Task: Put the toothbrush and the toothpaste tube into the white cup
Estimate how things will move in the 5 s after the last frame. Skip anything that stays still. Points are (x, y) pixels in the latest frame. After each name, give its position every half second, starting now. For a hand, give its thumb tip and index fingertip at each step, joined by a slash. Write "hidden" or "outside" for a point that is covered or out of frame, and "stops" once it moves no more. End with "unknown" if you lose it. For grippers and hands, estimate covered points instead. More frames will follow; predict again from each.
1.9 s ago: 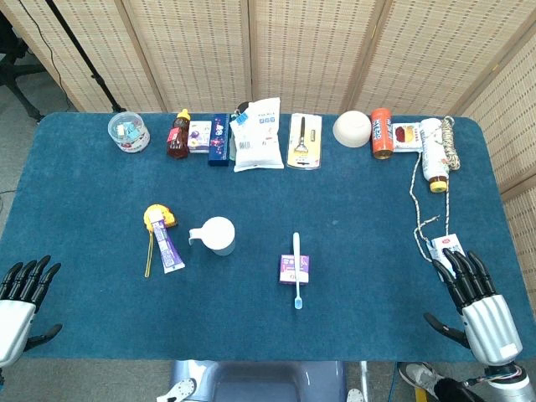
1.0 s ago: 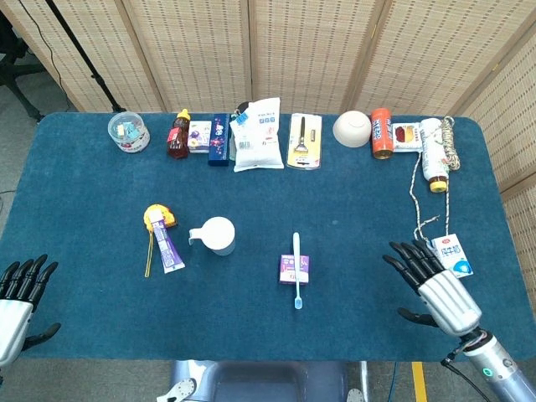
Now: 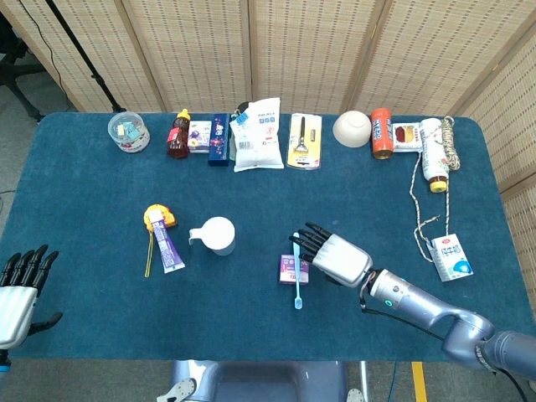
light blue toothbrush: (297, 271) (297, 271) (297, 271) (297, 271) (296, 270) (296, 270) (295, 269) (295, 269) (298, 268) (298, 262) (287, 253)
right robot hand: (325, 276)/(300, 256) (303, 270)/(286, 258) (296, 270)/(281, 259) (295, 270)/(279, 262) (293, 271)/(277, 265) (293, 271)/(279, 265) (292, 270)/(278, 265) (293, 270)/(279, 265) (296, 268)/(281, 262) (297, 264)/(282, 255) (287, 259)/(270, 243)

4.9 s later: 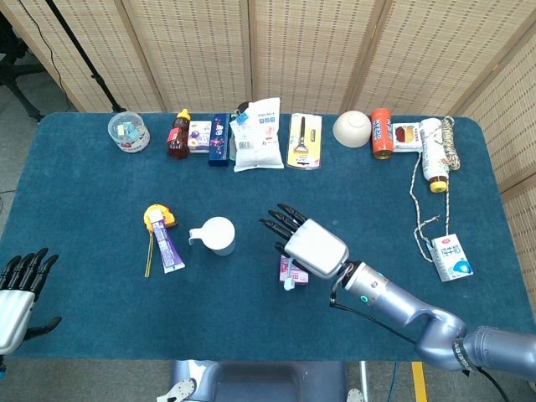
light blue toothbrush: (293, 255) (261, 246) (230, 242) (213, 241) (214, 238) (212, 235) (205, 233) stops
left robot hand: (61, 317)/(58, 255) (62, 318)/(58, 255) (62, 319)/(59, 255) (62, 319)/(61, 255) (63, 318)/(62, 255) (63, 318)/(63, 255) (67, 317)/(67, 254) (78, 308)/(83, 248) (91, 295)/(113, 246) (103, 275)/(137, 242) (109, 245)/(145, 217)
right robot hand: (293, 260)/(276, 245) (260, 255)/(247, 236) (228, 253)/(217, 232) (208, 254)/(198, 234) (208, 251)/(202, 230) (215, 246)/(210, 227) (231, 237)/(218, 207) (292, 223)/(273, 170) (393, 248)/(386, 189) (441, 277)/(449, 218) (447, 281)/(462, 222)

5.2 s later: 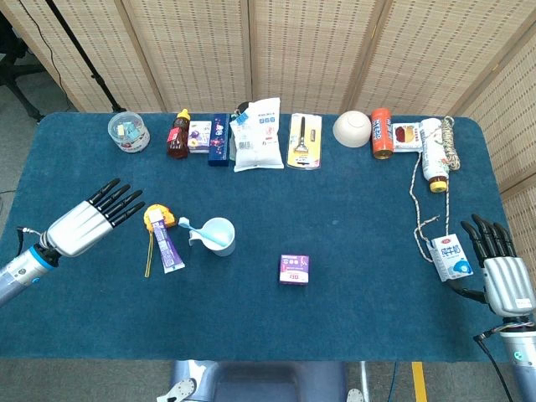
purple toothpaste tube: (166, 242) (166, 242) (166, 242) (166, 242) (160, 236) (132, 224) (130, 215) (177, 226) (207, 237) stops
left robot hand: (111, 231)/(145, 203) (147, 235)/(174, 215) (166, 235)/(188, 221) (169, 235)/(180, 230) (163, 233)/(173, 227) (131, 228)/(141, 219) (116, 222)/(128, 211) (168, 234)/(182, 224) (205, 243)/(221, 239) (204, 240)/(220, 237) (201, 241)/(216, 238)

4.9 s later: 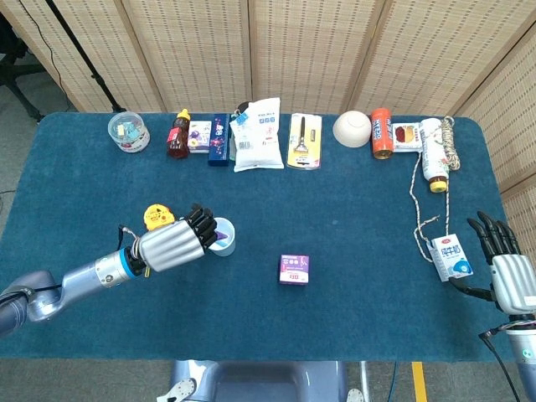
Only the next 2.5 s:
purple toothpaste tube: (204, 236) (209, 239) (213, 239) stops
left robot hand: (200, 240)/(215, 237) (204, 242)/(218, 240) (210, 244)/(228, 237) (215, 245)/(244, 232) (197, 240)/(230, 212) (115, 261)/(113, 210)
right robot hand: (449, 278)/(467, 219) (449, 278)/(466, 219) (448, 279)/(465, 219) (447, 279)/(463, 220) (446, 280)/(463, 220) (464, 276)/(481, 218)

